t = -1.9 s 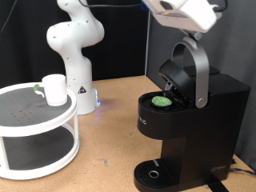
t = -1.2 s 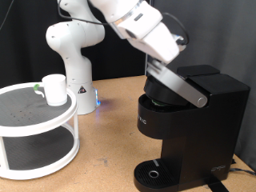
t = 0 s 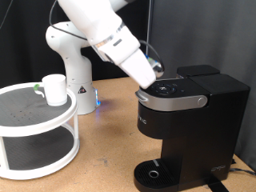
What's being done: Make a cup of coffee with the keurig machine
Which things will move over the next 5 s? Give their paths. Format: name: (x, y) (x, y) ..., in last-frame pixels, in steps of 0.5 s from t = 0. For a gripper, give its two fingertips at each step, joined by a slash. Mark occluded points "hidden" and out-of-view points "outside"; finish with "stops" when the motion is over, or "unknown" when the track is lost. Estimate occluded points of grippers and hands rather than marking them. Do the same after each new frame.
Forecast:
robot gripper: (147, 88)/(145, 86) (147, 89)/(145, 87) (150, 89)/(147, 87) (149, 78)/(146, 76) (148, 67)/(146, 65) (139, 59)/(137, 57) (129, 52)/(127, 50) (118, 44)/(116, 42) (113, 41)/(111, 39) (96, 35)/(95, 33) (85, 31)/(84, 29)

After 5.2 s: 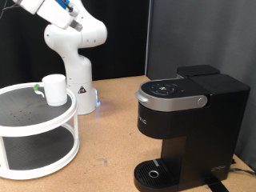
robot gripper: (81, 29)/(80, 27) (56, 26)/(56, 24) (38, 20)/(38, 18) (37, 25)/(37, 23) (37, 32)/(37, 30) (37, 38)/(37, 36) (39, 51)/(39, 49) (40, 64)/(40, 59) (41, 74)/(41, 65) (42, 82)/(41, 71) (42, 86)/(41, 75)

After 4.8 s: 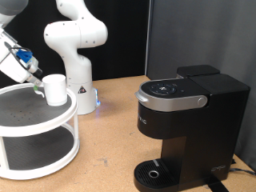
white mug: (54, 90) (54, 90) (54, 90) (54, 90) (53, 90) (53, 88) (55, 75) (57, 62) (65, 63) (79, 73) (90, 83)
robot gripper: (42, 85)/(41, 74) (42, 87)/(41, 77) (41, 91)/(41, 79) (41, 91)/(41, 82) (41, 90)/(41, 84) (41, 85)/(41, 82) (42, 72)/(42, 69) (43, 60)/(44, 57) (51, 61)/(52, 58) (64, 71)/(65, 68) (74, 79)/(76, 76)

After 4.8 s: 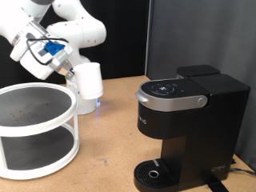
white mug: (87, 81) (93, 86) (99, 92) (104, 109) (105, 122) (108, 130) (113, 136) (122, 143) (137, 146) (148, 147) (149, 153)
robot gripper: (72, 77)/(74, 74) (78, 83)/(80, 79) (84, 88)/(86, 85) (90, 105)/(92, 102) (92, 118)/(94, 114) (94, 126)/(96, 123) (100, 132)/(102, 129) (108, 139)/(111, 135) (124, 143)/(126, 139) (136, 144)/(137, 141) (136, 150)/(138, 147)

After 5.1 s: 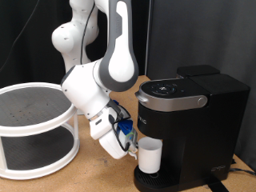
white mug: (148, 154) (150, 157) (151, 159) (152, 161) stops
robot gripper: (136, 152)/(138, 148) (137, 154)/(139, 150) (138, 157)/(140, 152) (138, 160)/(140, 153) (132, 162)/(134, 145) (120, 148)/(123, 128) (116, 142)/(119, 123) (114, 126)/(117, 108) (112, 106)/(116, 91) (110, 86)/(114, 74) (112, 72)/(116, 60)

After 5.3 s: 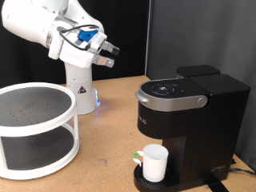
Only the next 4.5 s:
robot gripper: (113, 64)/(118, 52) (132, 54)/(130, 46) (146, 54)/(140, 48) (159, 44)/(145, 38) (175, 40)/(154, 34) (188, 49)/(165, 43) (189, 67)/(167, 60) (181, 82)/(167, 77) (173, 85)/(167, 83) (169, 88)/(165, 87)

